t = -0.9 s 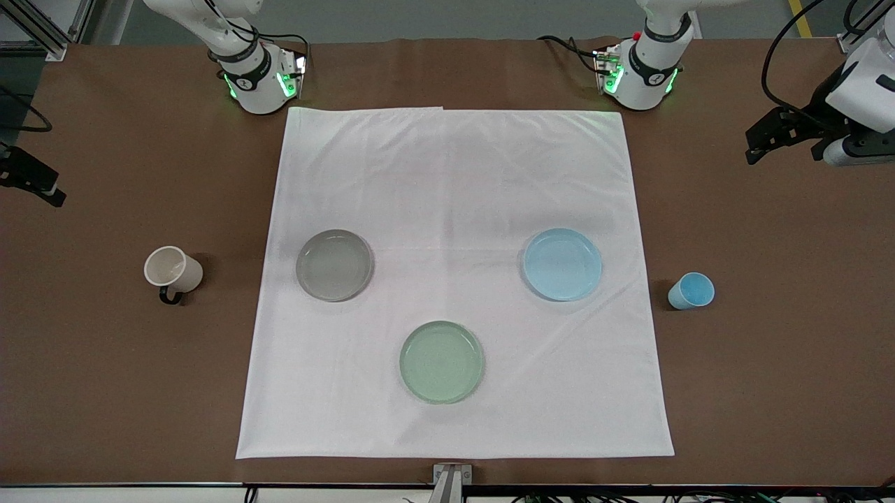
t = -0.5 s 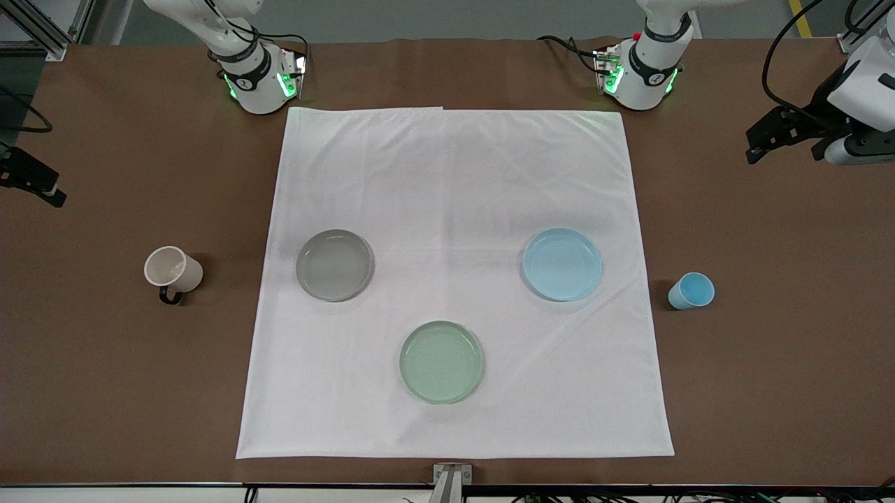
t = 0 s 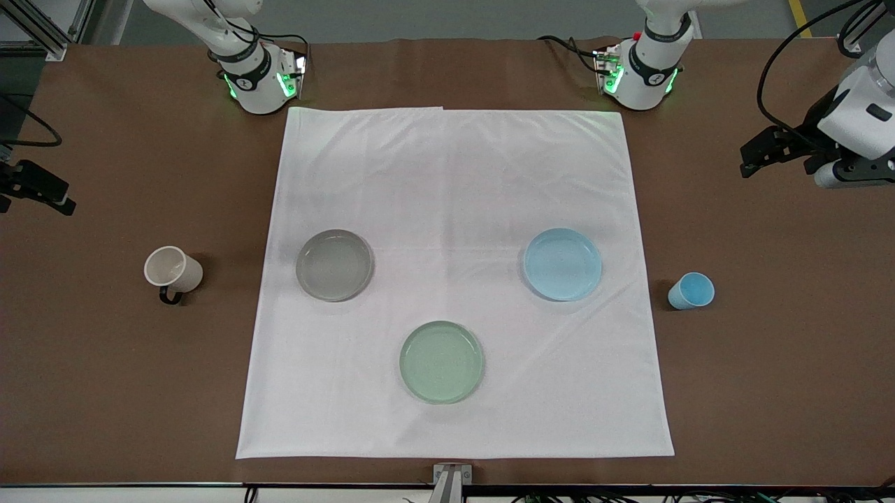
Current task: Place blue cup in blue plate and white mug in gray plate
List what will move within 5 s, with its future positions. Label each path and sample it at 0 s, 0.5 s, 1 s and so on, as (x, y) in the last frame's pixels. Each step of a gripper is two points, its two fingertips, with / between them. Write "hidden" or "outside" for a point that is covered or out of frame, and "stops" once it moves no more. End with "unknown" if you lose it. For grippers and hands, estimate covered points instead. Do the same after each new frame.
white mug with black handle: (173, 271) (173, 271) (173, 271) (173, 271) (173, 271) (173, 271) (172, 271) (172, 271) (218, 253) (280, 247) (323, 252)
blue cup: (691, 291) (691, 291) (691, 291) (691, 291) (691, 291) (692, 291) (693, 291) (692, 290) (632, 274) (581, 259) (555, 255)
robot's left gripper: (745, 173)/(803, 170) (741, 185)/(796, 180) (726, 223)/(774, 217) (708, 268)/(748, 261) (697, 287)/(725, 282) (696, 291)/(715, 287) (702, 290)/(704, 290) (707, 290)/(708, 290) (650, 275)/(651, 275) (589, 258)/(591, 258) (561, 251)/(563, 250)
robot's right gripper: (10, 208)/(71, 210) (44, 229)/(99, 232) (92, 297)/(137, 299) (122, 304)/(162, 305) (143, 300)/(179, 299) (152, 298)/(174, 297) (159, 295)/(171, 295) (161, 296)/(169, 295) (178, 284)/(186, 284) (289, 271)/(297, 271) (316, 285)/(324, 286)

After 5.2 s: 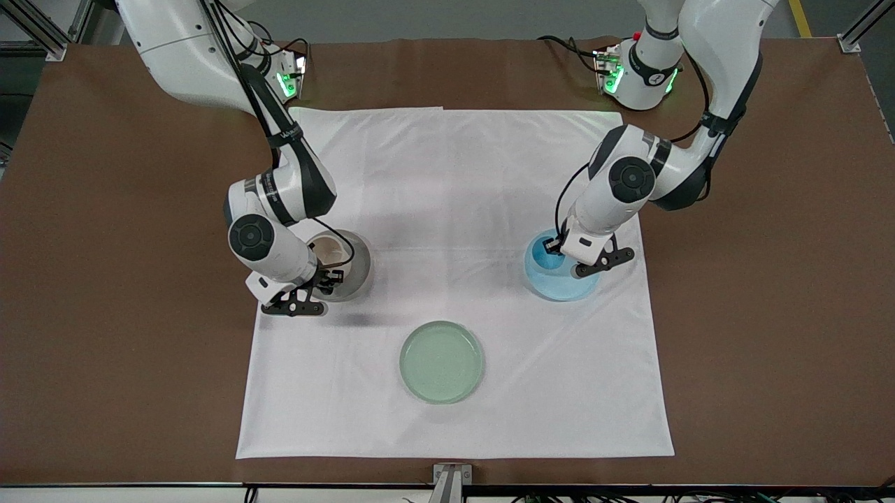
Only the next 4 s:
robot's left gripper: (558, 251)/(559, 251) (562, 254)/(563, 254) (564, 257)/(569, 255) (610, 285)/(645, 270) (748, 278)/(802, 265) (775, 201)/(837, 197) (747, 163)/(803, 159) (742, 150)/(799, 143) (735, 153)/(791, 147)
robot's right gripper: (321, 285)/(329, 286) (322, 282)/(339, 282) (250, 229)/(293, 233) (133, 175)/(180, 180) (93, 184)/(140, 187) (34, 190)/(90, 193) (20, 213)/(78, 216) stops

